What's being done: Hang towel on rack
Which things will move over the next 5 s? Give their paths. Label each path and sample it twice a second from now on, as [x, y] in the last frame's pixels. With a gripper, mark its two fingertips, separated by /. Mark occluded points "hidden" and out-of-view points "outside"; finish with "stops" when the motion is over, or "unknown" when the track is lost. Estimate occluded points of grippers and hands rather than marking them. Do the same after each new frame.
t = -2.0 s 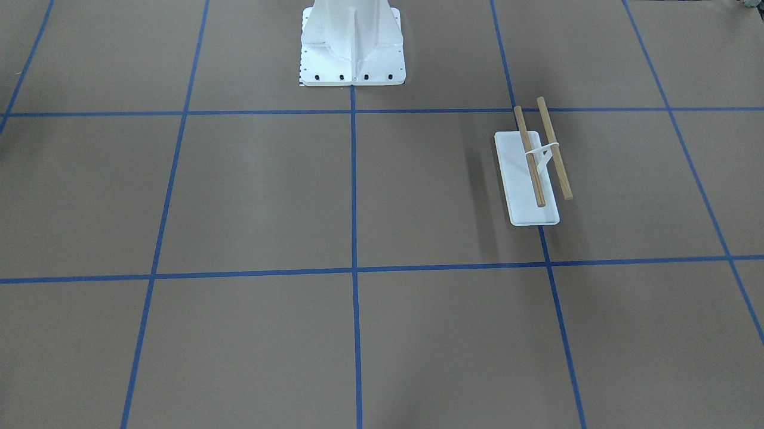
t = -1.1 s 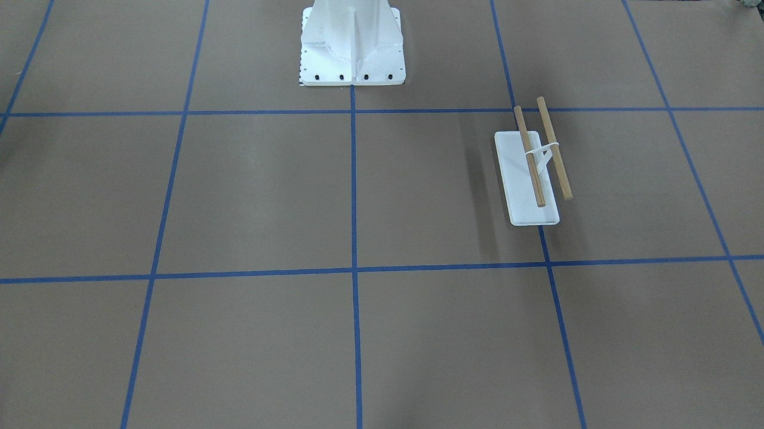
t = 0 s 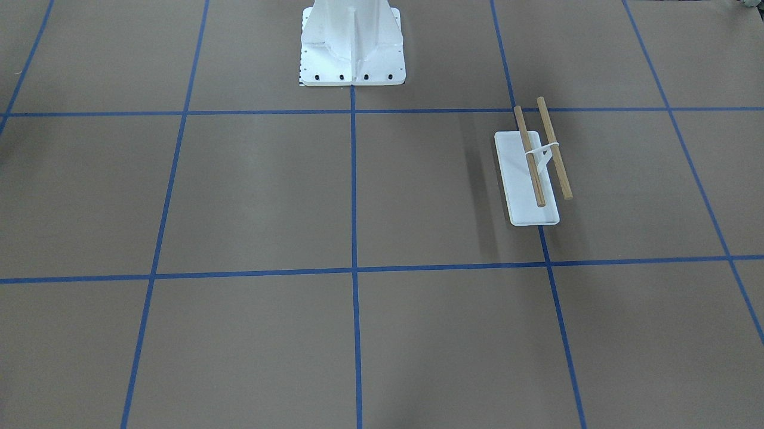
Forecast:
blue towel: hidden hidden hidden hidden hidden [147, 271] [224, 239] [295, 210] [324, 199] [339, 191] [342, 187]
robot's left gripper: outside outside outside outside outside/[763, 159] [703, 185]/[669, 173] [540, 195]/[511, 197] [470, 187]/[444, 194] [415, 176]/[389, 184] [391, 167]/[369, 174] [383, 169]/[367, 174]
robot's right gripper: outside outside outside outside outside [96, 266]/[95, 267] [205, 229]/[204, 229] [282, 183]/[282, 184] [320, 169]/[319, 169] [329, 164]/[329, 165] [335, 156]/[335, 156]

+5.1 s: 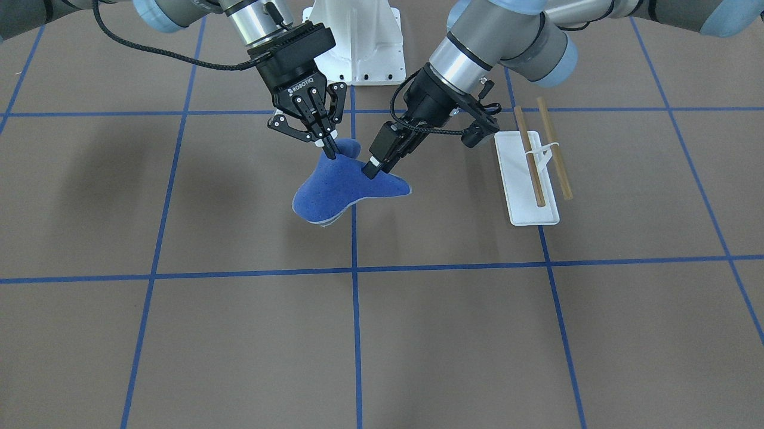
blue towel: [343, 186] [353, 188] [364, 189] [376, 188] [394, 174] [441, 178] [487, 182] [532, 185] [558, 188] [554, 190] [550, 192]
robot's left gripper: [382, 170]/[367, 175] [373, 172]/[372, 172] [370, 167]/[370, 167] [373, 165]/[373, 165] [396, 149]/[395, 149] [451, 141]/[451, 141] [503, 158]/[503, 158] [578, 174]/[578, 173] [623, 158]/[623, 158] [628, 155]/[612, 145] [668, 161]/[629, 141]
robot's right gripper: [336, 154]/[335, 155] [336, 152]/[336, 153] [343, 141]/[335, 146] [325, 134]/[279, 160] [227, 196]/[169, 215] [122, 236]/[61, 258] [16, 254]/outside outside outside outside outside

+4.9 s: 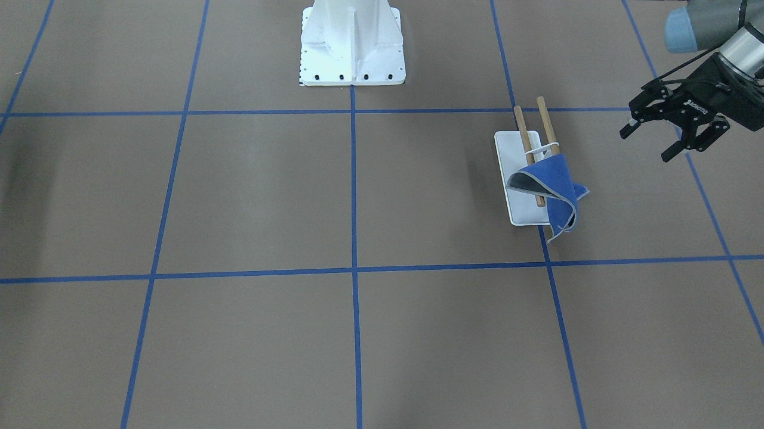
robot's left gripper: [659, 160]/[621, 138] [752, 166]/[704, 150] outside outside outside stops

